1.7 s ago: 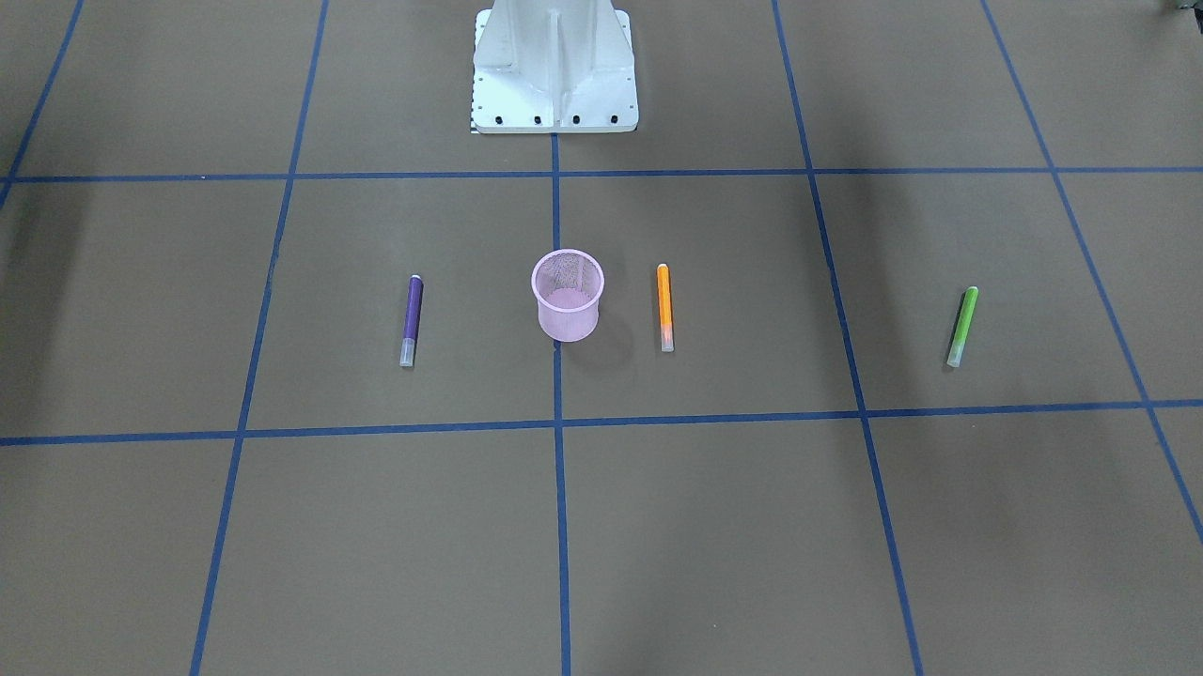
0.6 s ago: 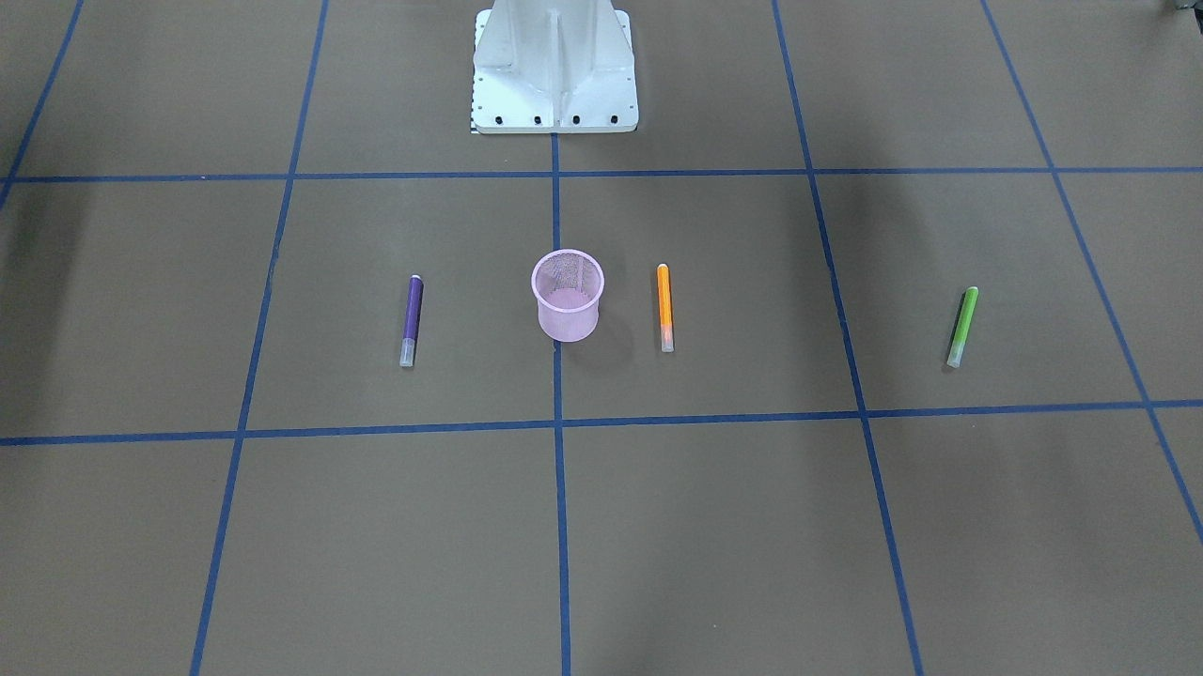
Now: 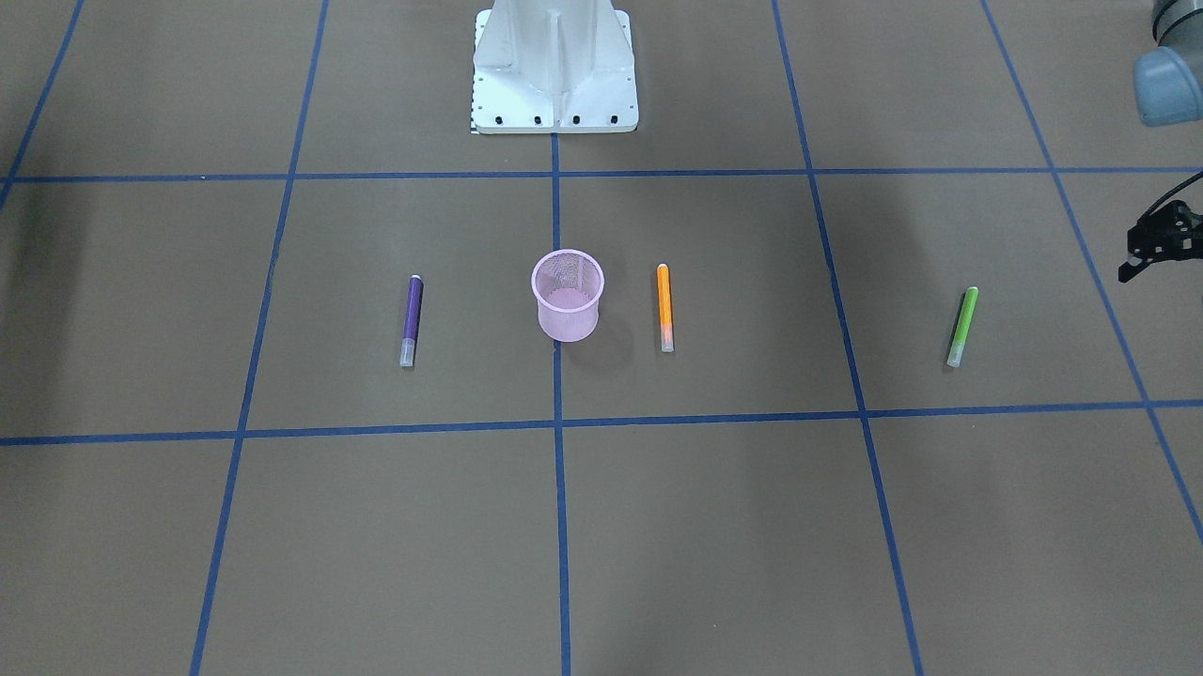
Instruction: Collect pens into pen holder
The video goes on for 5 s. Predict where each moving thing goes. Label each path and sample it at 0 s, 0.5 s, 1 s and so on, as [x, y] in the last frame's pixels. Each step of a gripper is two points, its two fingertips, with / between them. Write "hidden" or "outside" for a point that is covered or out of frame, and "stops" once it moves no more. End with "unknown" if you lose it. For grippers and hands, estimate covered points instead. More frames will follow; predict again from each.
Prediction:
green pen: [962, 327] [962, 327] [962, 327] [962, 327] [962, 327] [962, 327] [961, 326] [959, 325] [958, 326] [949, 332] [904, 349]
robot's left gripper: [1200, 306]/[1123, 278] [1105, 318]/[1037, 297] [1049, 341]/[984, 321] [1009, 349]/[947, 329] [995, 350]/[936, 331] [984, 345]/[932, 330] [977, 343]/[937, 332] [970, 342]/[938, 332] [956, 338]/[945, 335] [959, 350]/[946, 346] [921, 385]/[905, 381]

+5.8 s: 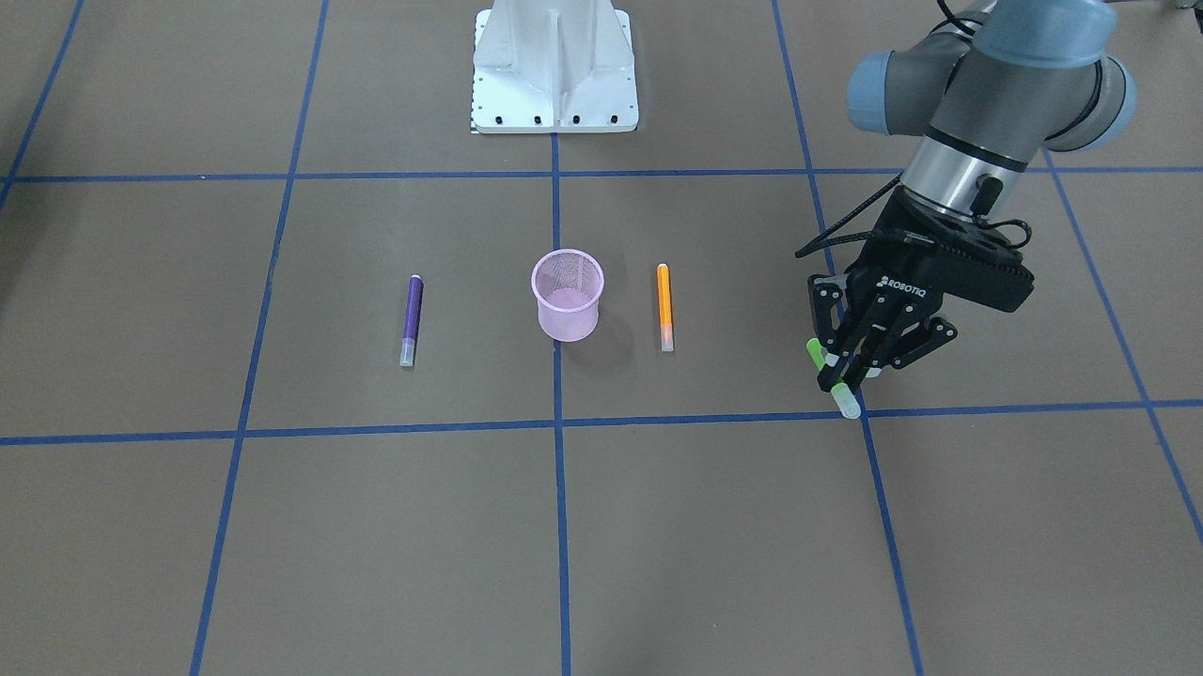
green pen: [833, 377] [831, 378] [830, 379] [821, 374] [785, 350] [750, 326] [699, 307] [633, 295] [566, 282] [566, 287] [567, 292]
robot's left gripper: [840, 394]/[824, 389] [836, 394]/[820, 389] [835, 395]/[820, 390] [835, 395]/[820, 390] [834, 394]/[818, 389] [803, 367]/[787, 360] [658, 285]/[644, 276] [593, 266]/[581, 257] [564, 290]/[553, 282] [557, 298]/[544, 290] [607, 284]/[548, 243]

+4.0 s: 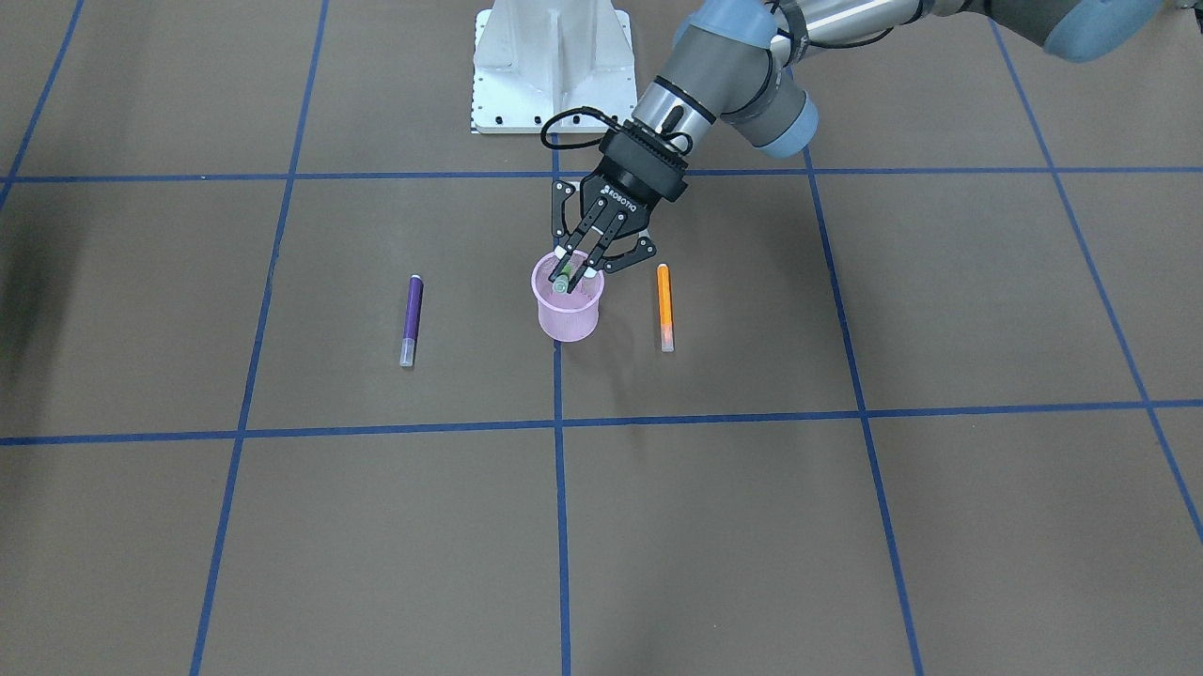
yellow pen: hidden hidden hidden hidden hidden [259, 302] [312, 292] [364, 282] [417, 272] stops
robot's left gripper: [564, 291]/[552, 283] [557, 298]/[544, 289] [607, 284]/[548, 243] [699, 293]/[634, 264] [744, 287]/[678, 276] [707, 297]/[645, 293] [700, 306]/[641, 304] [690, 314]/[642, 312] [681, 316]/[650, 315] stops
robot's right gripper: outside outside outside outside [147, 314]/[130, 324] [274, 302]/[258, 313] [389, 283]/[374, 293] [430, 270]/[416, 280] stops

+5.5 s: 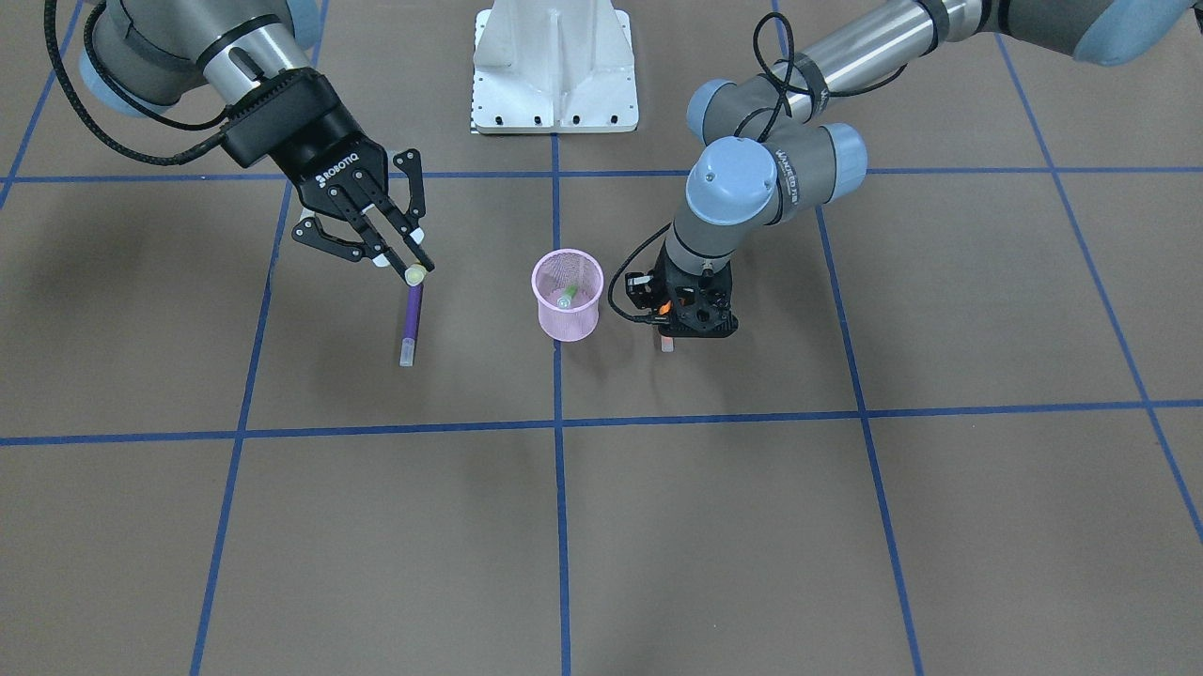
orange pen: [664, 308] [664, 308] [670, 315] [678, 322] [701, 337] [739, 358] [753, 366] [751, 368] [749, 369] [715, 349] [640, 300]
yellow pen: [415, 272] [415, 272] [423, 270] [431, 268] [472, 268] [545, 275] [580, 288] [577, 291] stops
robot's left gripper: [673, 314]/[651, 314] [674, 315]/[652, 315] [672, 316]/[656, 316] [665, 316]/[653, 316] [711, 346]/[698, 346] [743, 362]/[729, 361] [759, 370]/[745, 369] [764, 375]/[750, 374] [759, 374]/[745, 372] [734, 370]/[718, 363] [642, 306]/[628, 297]
robot's right gripper: [433, 270]/[419, 280] [433, 269]/[419, 279] [432, 269]/[419, 279] [435, 267]/[421, 277] [484, 267]/[470, 277] [572, 279]/[558, 287] [601, 289]/[588, 296] [599, 274]/[581, 285] [607, 229]/[541, 267] [475, 264]/[398, 280] [419, 310]/[347, 307]

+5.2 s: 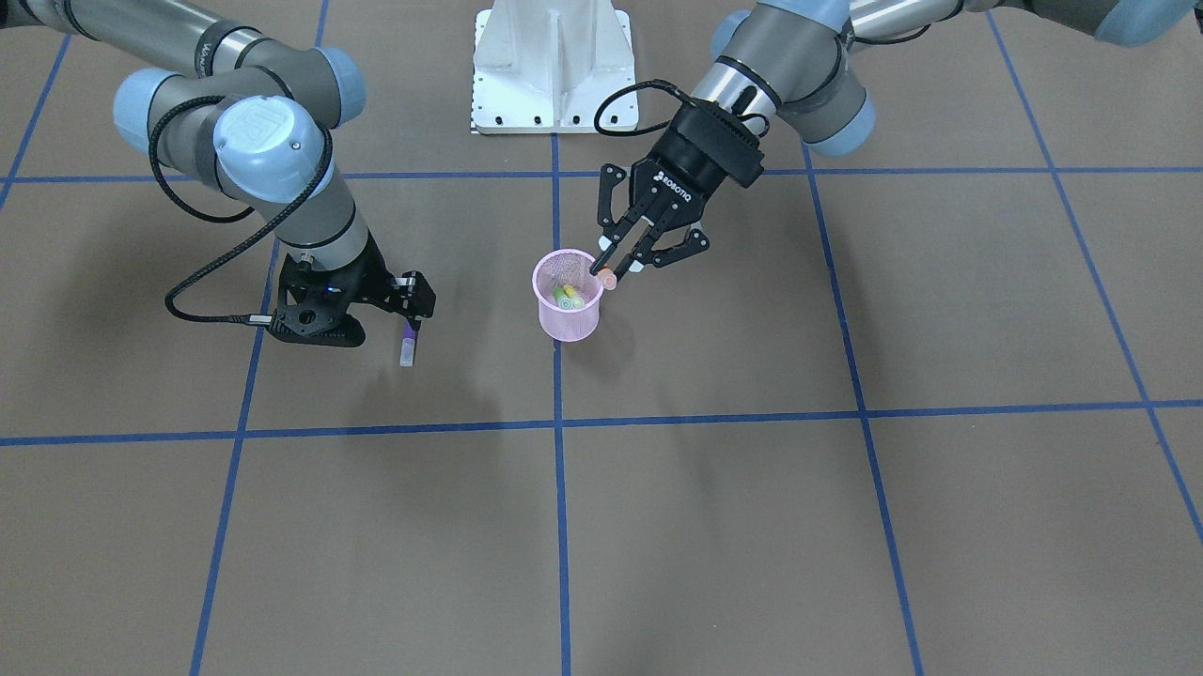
orange pen: [603, 276] [594, 280] [584, 283] [574, 287] [568, 290] stops
robot's left gripper: [607, 285]/[595, 276] [593, 282]/[580, 272] [592, 285]/[580, 276] [579, 291]/[567, 283] [567, 288]/[555, 280] [583, 290]/[535, 256] [587, 276]/[525, 228] [609, 292]/[543, 245] [628, 305]/[560, 259] [630, 307]/[563, 263] [683, 342]/[612, 302]
robot's right gripper: [419, 323]/[350, 318] [429, 344]/[363, 338] [439, 339]/[378, 334] [441, 337]/[381, 332] [442, 336]/[383, 332] [442, 335]/[386, 332] [440, 335]/[389, 331] [435, 336]/[390, 332] [432, 336]/[395, 333] [422, 335]/[409, 334] [431, 325]/[418, 325]

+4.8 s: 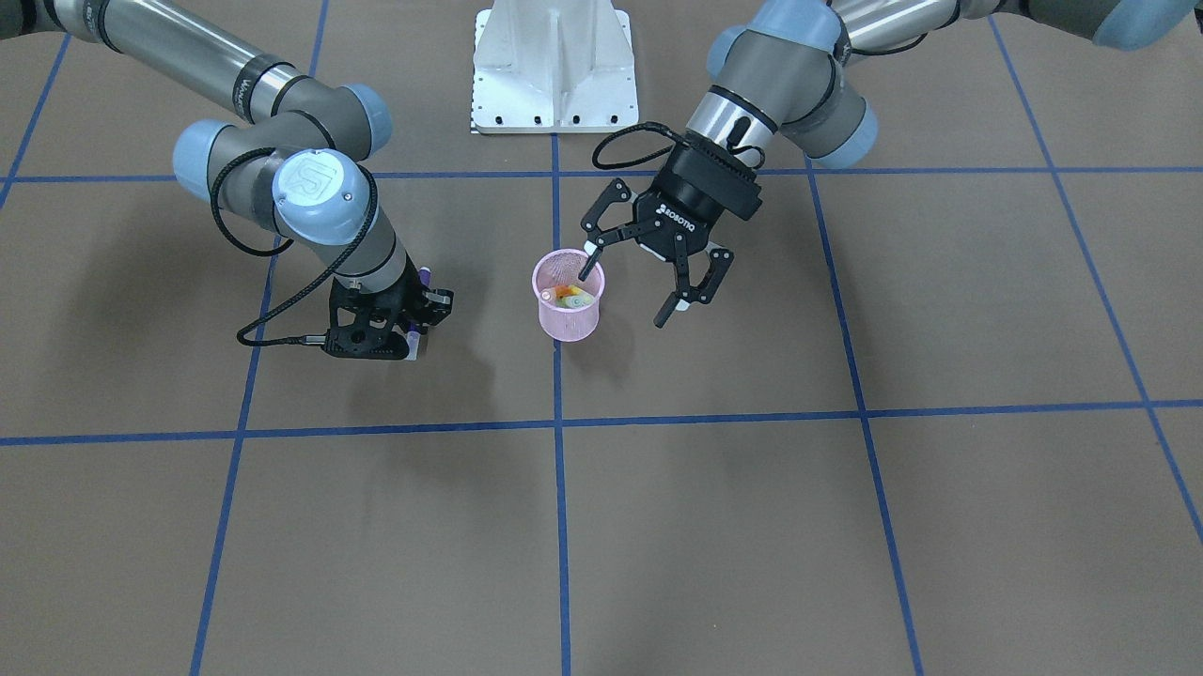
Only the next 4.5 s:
purple pen: [417, 314] [447, 311] [492, 296] [545, 274] [575, 267] [571, 280] [570, 287] stops
robot's left gripper: [652, 324]/[583, 281] [807, 379]/[731, 349] [974, 398]/[894, 375] [1020, 398]/[939, 381] [1028, 397]/[948, 383] [1030, 397]/[950, 383] [1032, 398]/[952, 384] [1068, 404]/[986, 394] [1113, 401]/[1030, 397] [1186, 362]/[1105, 358]
robot's right gripper: [427, 328]/[415, 328] [450, 321]/[437, 322] [530, 309]/[517, 315] [585, 268]/[573, 277] [589, 265]/[577, 273] [586, 278]/[576, 286] [614, 243]/[572, 277] [564, 215]/[493, 260] [323, 283]/[238, 304] [70, 391]/outside

